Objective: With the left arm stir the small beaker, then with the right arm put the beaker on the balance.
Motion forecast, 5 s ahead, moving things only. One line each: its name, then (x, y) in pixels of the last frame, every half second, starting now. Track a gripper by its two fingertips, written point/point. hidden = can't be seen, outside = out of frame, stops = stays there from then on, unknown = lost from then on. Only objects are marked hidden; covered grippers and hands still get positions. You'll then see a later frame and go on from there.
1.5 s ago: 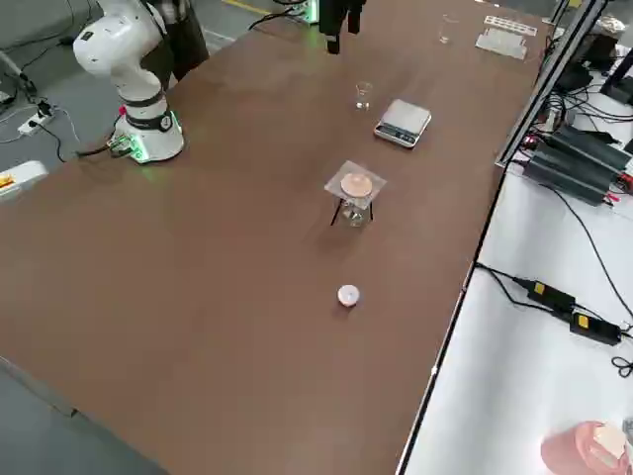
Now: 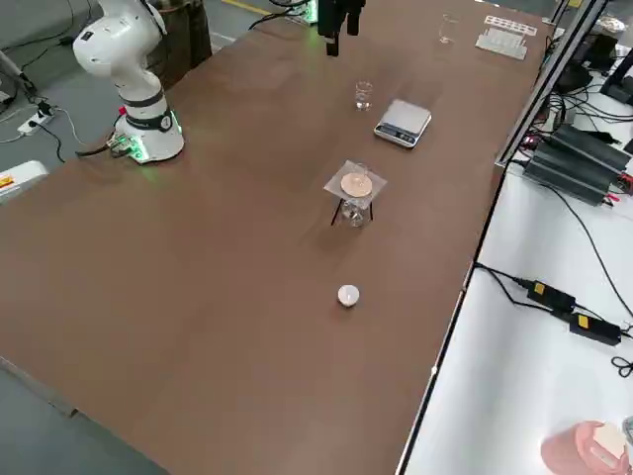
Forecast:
glass stirring rod: hidden hidden (391, 47) (384, 57) (376, 69) (372, 77) (369, 82) stops
right gripper: outside outside (395, 37)/(398, 37) (388, 46)/(391, 46) (380, 58)/(383, 58) (376, 65)/(379, 65) (373, 70)/(376, 70) stops

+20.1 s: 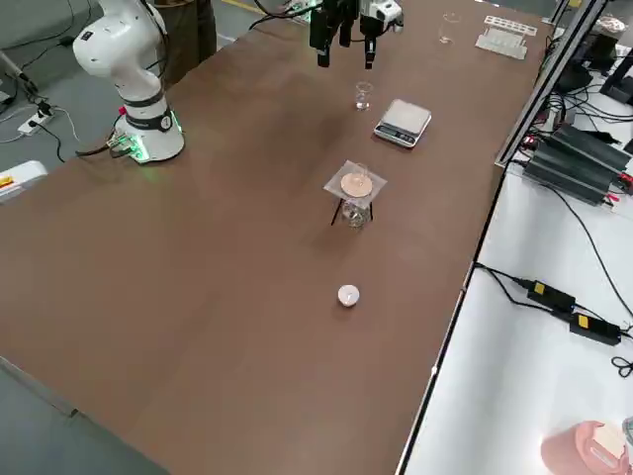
glass stirring rod: (367, 80) (368, 80) (370, 76) (376, 61) (381, 47) hidden hidden hidden hidden hidden (452, 8)
left gripper: (323, 66)/(345, 46) (323, 66)/(345, 46) (323, 66)/(345, 46) (323, 66)/(345, 46) (323, 66)/(345, 46) (325, 66)/(347, 45) (328, 65)/(349, 44) (330, 64)/(351, 44) (351, 60)/(367, 43) (372, 56)/(382, 42) (393, 51)/(398, 41)
right gripper: (367, 68)/(370, 68) (368, 68)/(371, 68) (370, 64)/(373, 64) (377, 49)/(380, 49) (383, 35)/(386, 35) outside outside outside outside outside outside

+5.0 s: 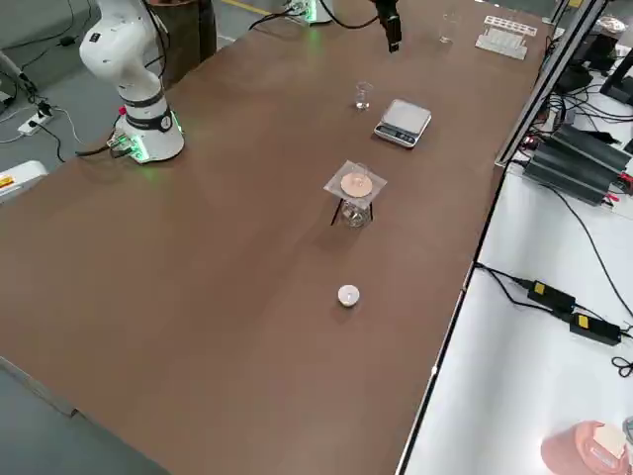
glass stirring rod: (452, 8) (452, 10) (452, 12) (453, 15) (454, 18) stops
left gripper: (393, 51)/(398, 41) (401, 71)/(405, 61) (405, 87)/(409, 78) (392, 93)/(396, 84) (379, 99)/(383, 89) (370, 106)/(374, 95) (364, 113)/(368, 102) (361, 118)/(366, 106) (365, 117)/(369, 105) (369, 117)/(372, 105) (370, 114)/(369, 102)

